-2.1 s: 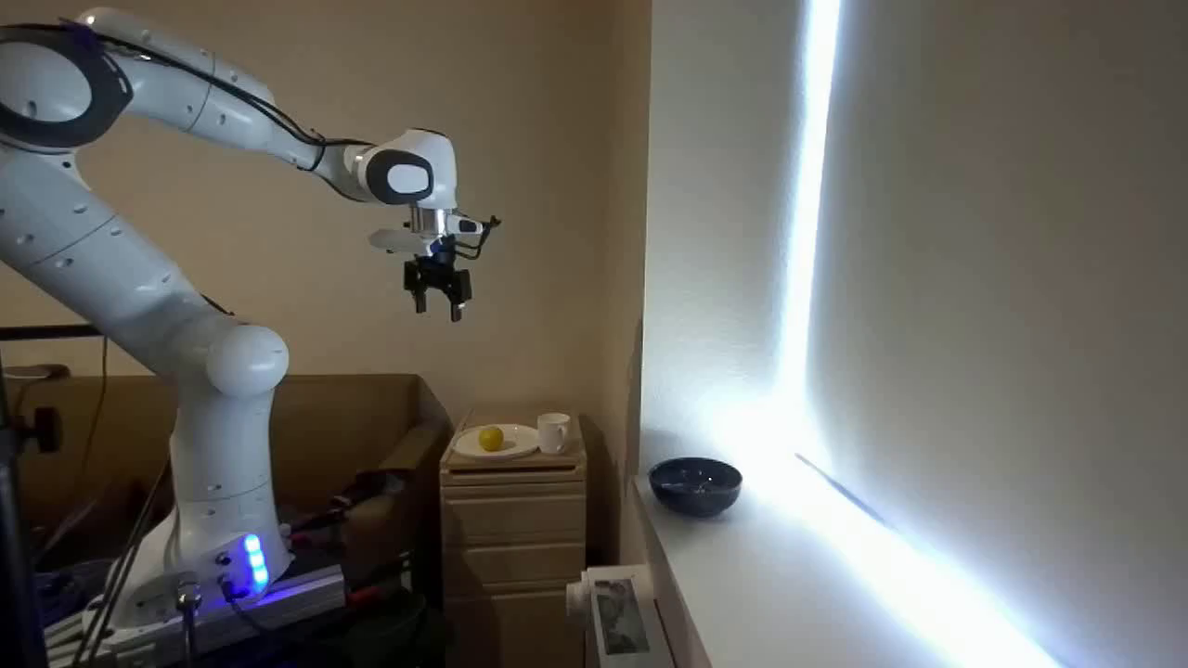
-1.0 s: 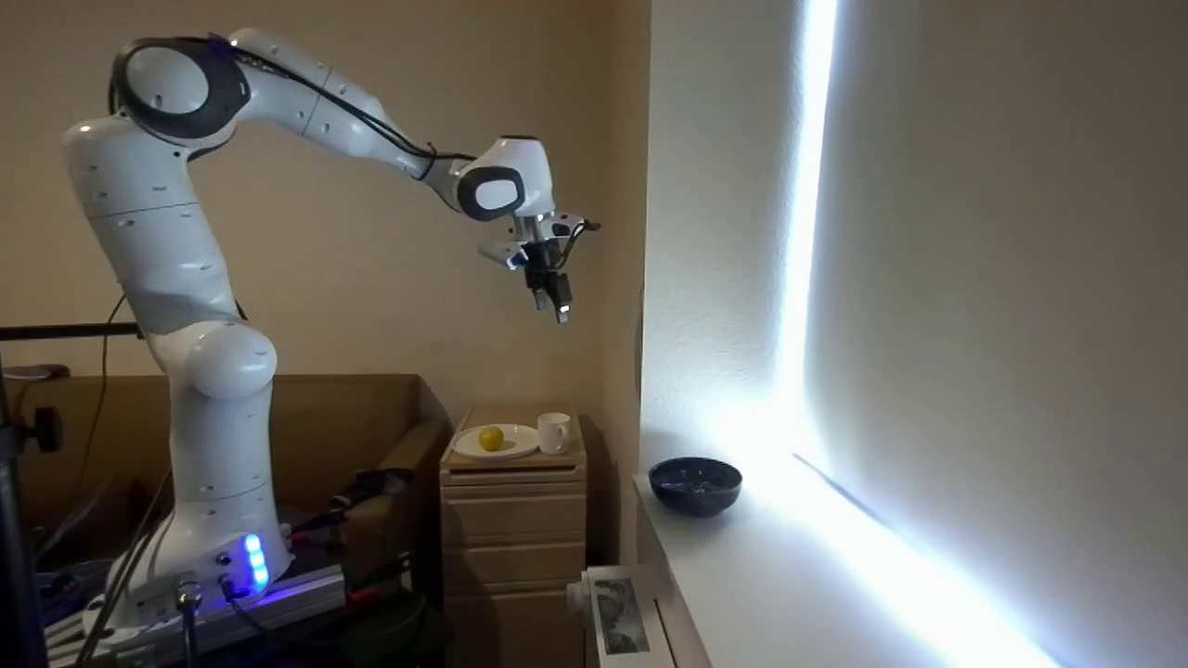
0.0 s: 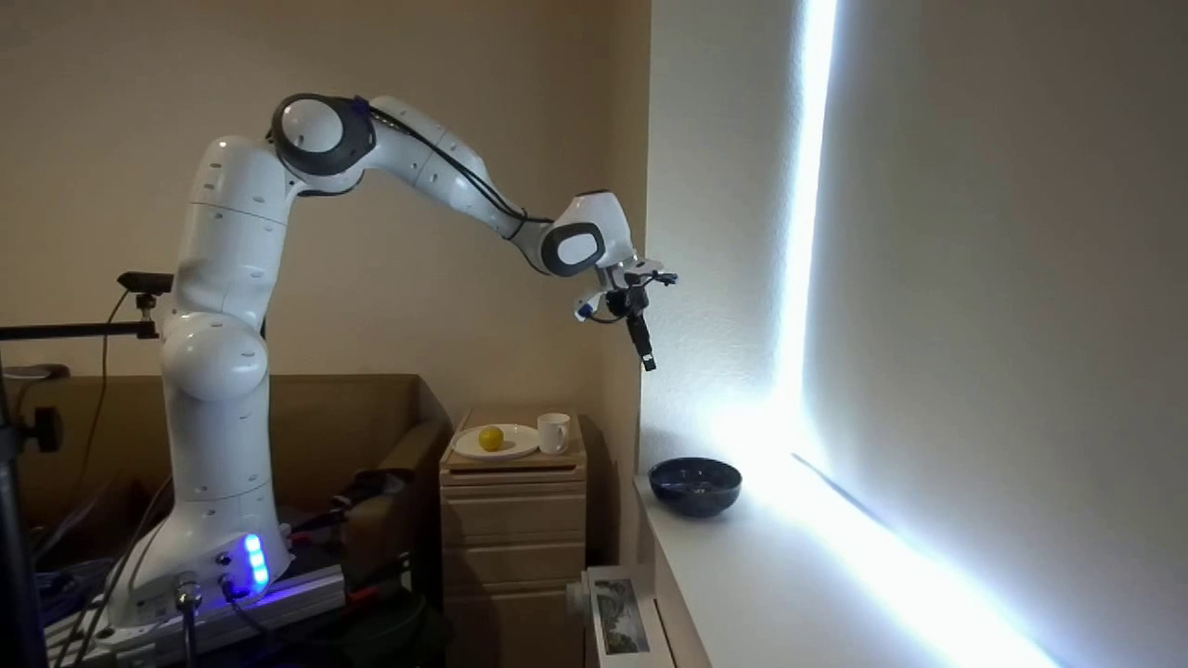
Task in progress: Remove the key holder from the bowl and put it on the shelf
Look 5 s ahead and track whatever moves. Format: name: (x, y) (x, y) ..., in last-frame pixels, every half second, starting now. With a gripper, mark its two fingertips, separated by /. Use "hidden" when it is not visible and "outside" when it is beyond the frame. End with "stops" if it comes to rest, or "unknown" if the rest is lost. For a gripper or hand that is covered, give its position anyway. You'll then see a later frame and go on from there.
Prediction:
gripper: (653, 368)/(647, 354) (679, 406)/(686, 393) (663, 403)/(680, 394) (660, 418)/(678, 410) (688, 471)/(711, 458) (691, 486)/(719, 473) (690, 484)/(721, 472) (687, 488)/(720, 476) (686, 490)/(718, 479) (681, 502)/(714, 493) (688, 502)/(708, 496)

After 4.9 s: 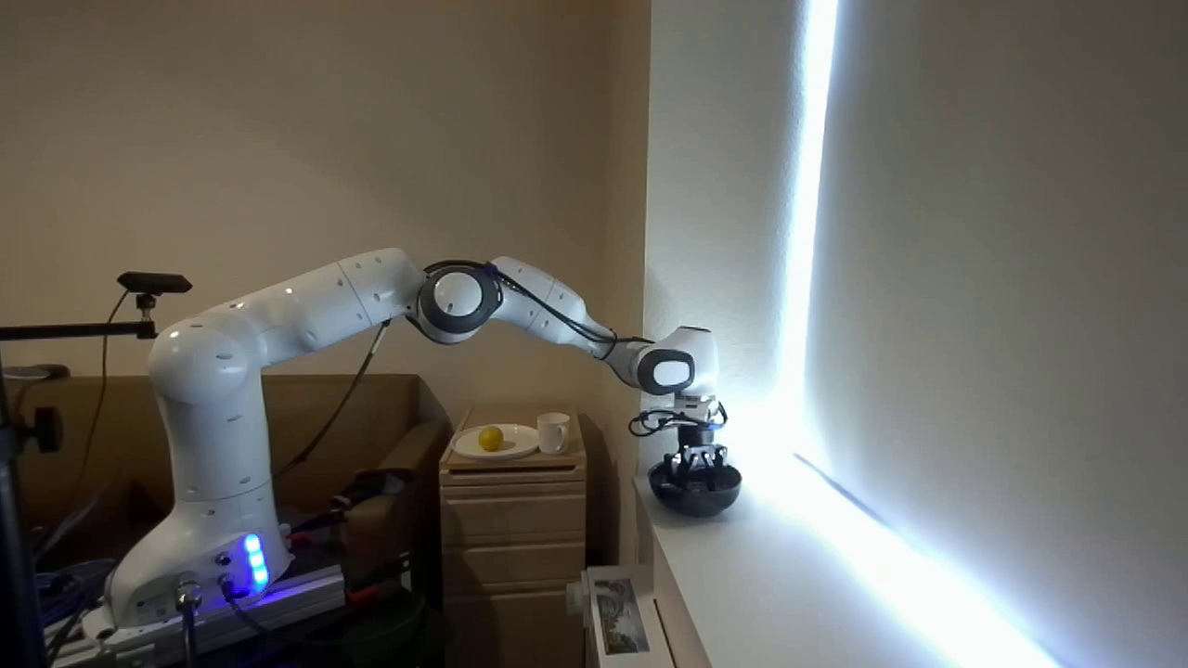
key holder with keys: (698, 492) (699, 490) (701, 488) (704, 470) (711, 424) (714, 388) (689, 391) (676, 430) (706, 471) (733, 512) (735, 538)
gripper: (686, 503)/(710, 496) (692, 500)/(704, 497) (693, 500)/(704, 497) (702, 479)/(713, 476) (716, 425)/(726, 421) (728, 376)/(734, 372) (701, 378)/(702, 375) (657, 428)/(659, 422) (691, 485)/(698, 477) (733, 507)/(745, 500) (733, 533)/(747, 530)

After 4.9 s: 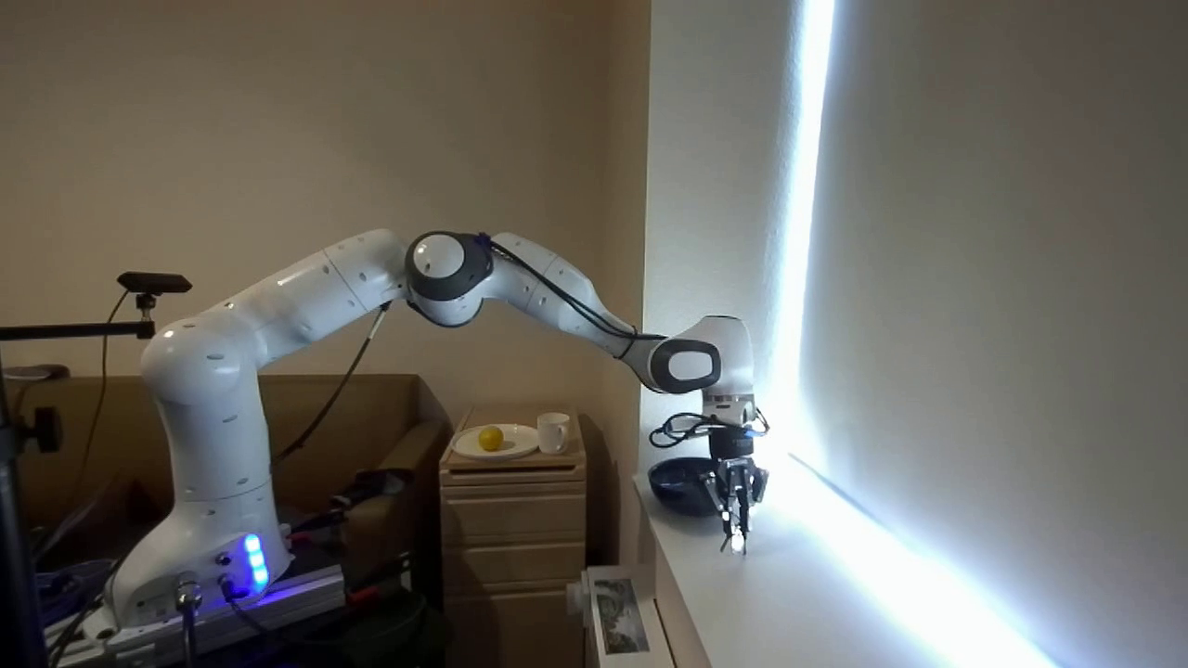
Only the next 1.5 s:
key holder with keys: (735, 538) (732, 538) (725, 560) (724, 573)
gripper: (733, 533)/(746, 529) (729, 532)/(743, 531) (710, 558)/(738, 559) (713, 527)/(757, 526)

